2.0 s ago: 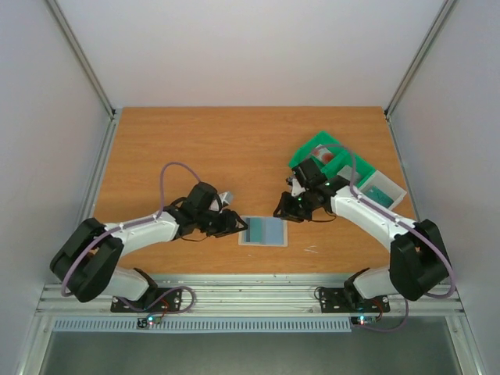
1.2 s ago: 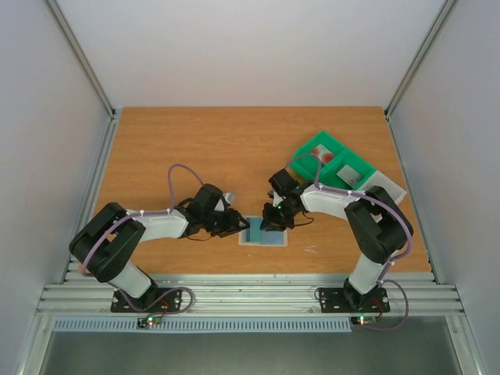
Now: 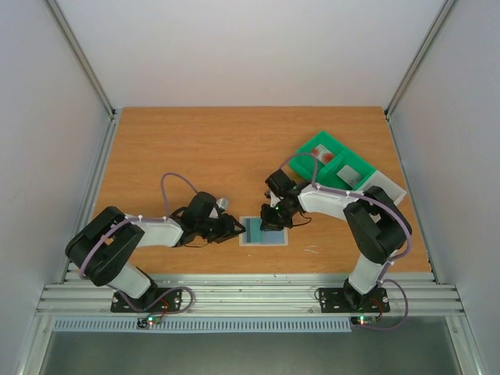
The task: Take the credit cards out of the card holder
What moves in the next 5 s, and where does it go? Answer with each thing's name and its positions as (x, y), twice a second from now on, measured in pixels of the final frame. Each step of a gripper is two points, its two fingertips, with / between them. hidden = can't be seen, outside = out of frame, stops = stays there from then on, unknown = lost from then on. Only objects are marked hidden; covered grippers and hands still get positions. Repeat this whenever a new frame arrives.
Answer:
teal VIP card: (254, 230) (254, 230) (254, 230) (254, 229) (255, 228) (258, 227) (263, 226) (267, 227) stops
robot's left gripper: (238, 233)/(245, 229) (238, 231)/(247, 227) (242, 232)/(251, 227) (246, 229)/(254, 224) (250, 228)/(258, 223) (255, 226)/(261, 222) (260, 228)/(265, 224) (264, 229)/(270, 226) (262, 229)/(268, 226) (256, 232)/(263, 229) (257, 231)/(263, 228)
robot's right gripper: (261, 229)/(263, 229) (262, 230)/(262, 230) (261, 230)/(261, 230) (261, 230)/(261, 230) (259, 229)/(260, 229) (263, 227)/(266, 227) (272, 221)/(275, 221) (282, 215)/(286, 216) (281, 217)/(285, 218) (277, 223)/(281, 224) (276, 224)/(279, 225)

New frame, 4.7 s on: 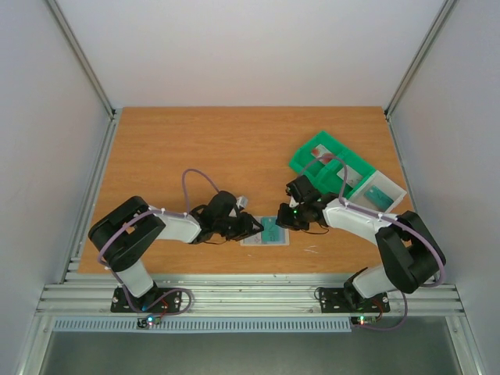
teal VIP card: (270, 230) (270, 230) (270, 230) (269, 230) (262, 229) (255, 221) (256, 212) (257, 210) (255, 212) (252, 223) (252, 225)
robot's left gripper: (256, 231)/(263, 229) (258, 231)/(264, 228) (262, 230)/(262, 230) (261, 230)/(261, 230) (255, 230)/(255, 229) (248, 221)/(248, 221) (250, 214)/(251, 213) (252, 209)/(252, 209) (247, 214)/(253, 209) (231, 215)/(242, 216) (240, 228)/(242, 228)
robot's right gripper: (277, 222)/(280, 223) (276, 225)/(278, 226) (276, 225)/(278, 226) (276, 225)/(279, 226) (278, 225)/(281, 226) (273, 219)/(278, 220) (262, 211)/(272, 216) (261, 211)/(267, 217) (263, 216)/(263, 216) (261, 229)/(261, 229) (260, 230)/(261, 230)

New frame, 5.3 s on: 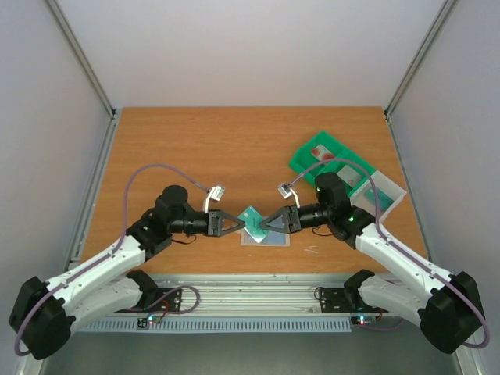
teal VIP card: (253, 223) (252, 203) (250, 192) (252, 193) (258, 192) (295, 182) (351, 176) (379, 196) stops
robot's left gripper: (244, 224)/(244, 224) (243, 206)/(243, 206) (241, 196)/(241, 196) (238, 198)/(243, 193) (227, 205)/(243, 198) (220, 213)/(239, 209) (219, 212)/(240, 210) (223, 218)/(243, 217) (226, 221)/(246, 216) (230, 219)/(250, 213) (229, 217)/(250, 211)
robot's right gripper: (261, 226)/(262, 226) (257, 209)/(259, 214) (258, 204)/(258, 205) (258, 204)/(258, 204) (264, 204)/(264, 204) (296, 191)/(296, 191) (351, 178)/(351, 178) (375, 184)/(376, 185) (378, 191)/(379, 192) (375, 189)/(375, 190) (372, 191)/(372, 191)

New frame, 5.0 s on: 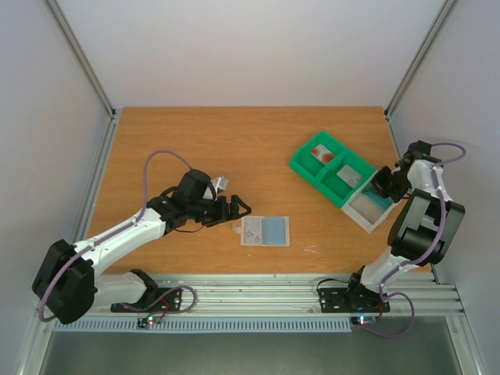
robot's left gripper: (229, 217)/(250, 211) (229, 217)/(250, 210) (226, 216)/(247, 210) (222, 218)/(244, 213) (225, 223)/(245, 218) (241, 222)/(250, 219) (242, 227)/(247, 225) (242, 230)/(245, 229) stops
robot's right gripper: (372, 191)/(373, 192) (376, 193)/(378, 195) (379, 193)/(385, 197) (376, 187)/(384, 192) (350, 173)/(358, 178) (309, 198)/(315, 201) (273, 221)/(278, 222) (262, 224)/(266, 225) (260, 226)/(264, 227) stops

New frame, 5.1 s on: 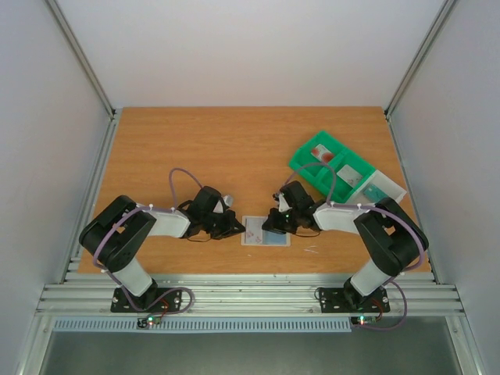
white patterned card: (254, 230) (254, 230) (253, 231) (253, 231) (255, 230) (255, 230) (259, 230) (259, 230) (257, 230) (260, 230) (267, 225)
robot's right gripper: (264, 227)/(264, 227) (267, 225)/(268, 225) (264, 225)/(266, 226) (264, 226)/(266, 227) (261, 226)/(264, 227) (262, 226)/(262, 226) (268, 224)/(268, 224) (266, 225)/(267, 226) (263, 223)/(264, 224) (266, 224)/(266, 224) (274, 219)/(275, 219)

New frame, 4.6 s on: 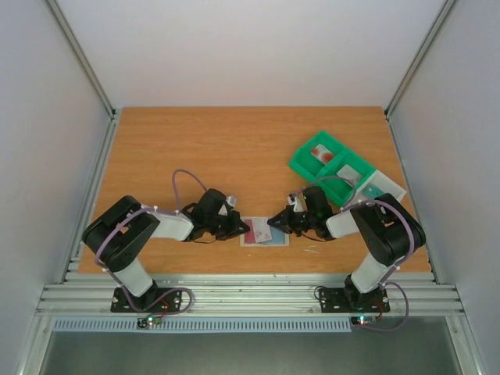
white patterned card: (262, 230) (269, 223) (266, 221) (263, 219) (257, 226) (259, 225) (256, 204) (254, 186) (254, 179) stops
robot's left gripper: (248, 229)/(248, 229) (244, 232)/(251, 228) (241, 224)/(252, 217) (241, 217)/(250, 212) (249, 218)/(251, 216) (252, 214)/(252, 214) (248, 197)/(249, 197) (240, 178)/(241, 178) stops
robot's right gripper: (268, 222)/(269, 222) (276, 216)/(276, 216) (273, 213)/(273, 213) (269, 209)/(269, 209) (262, 216)/(262, 216) (265, 210)/(268, 213) (273, 200)/(280, 206) (265, 197)/(271, 204) (256, 194)/(260, 199) (257, 191)/(261, 196) (259, 190)/(260, 191)

